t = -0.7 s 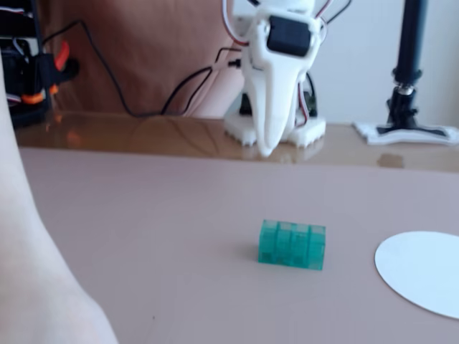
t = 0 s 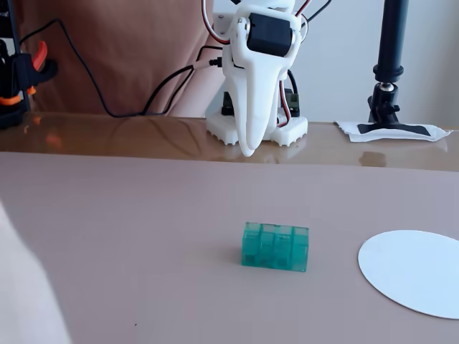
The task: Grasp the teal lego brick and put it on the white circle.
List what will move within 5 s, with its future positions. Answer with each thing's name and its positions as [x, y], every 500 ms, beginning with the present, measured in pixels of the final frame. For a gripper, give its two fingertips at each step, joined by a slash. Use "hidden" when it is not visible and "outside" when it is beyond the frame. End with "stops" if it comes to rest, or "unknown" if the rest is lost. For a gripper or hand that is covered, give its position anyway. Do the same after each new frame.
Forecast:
teal lego brick: [275, 247] [275, 247] [275, 247] [275, 247] [275, 247] [275, 247] [275, 247] [275, 243] [274, 187] [330, 86] [421, 83]
white robot gripper: [247, 156]/[252, 149] [247, 156]/[252, 149] [247, 156]/[252, 149] [253, 156]/[257, 149] [260, 155]/[266, 147] [267, 134]/[274, 126] [266, 149]/[288, 155] [249, 222]/[283, 249] [248, 193]/[265, 211] [302, 103]/[328, 104] [394, 87]/[430, 80]

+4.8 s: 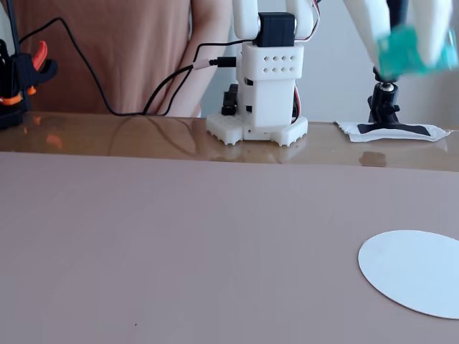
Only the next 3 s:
teal lego brick: [418, 52] [424, 130] [431, 208] [435, 255] stops
white robot gripper: [387, 73]/[429, 64] [405, 107]/[432, 104] [423, 141]/[434, 145] [433, 162]/[436, 169] outside outside [253, 155]/[259, 148]

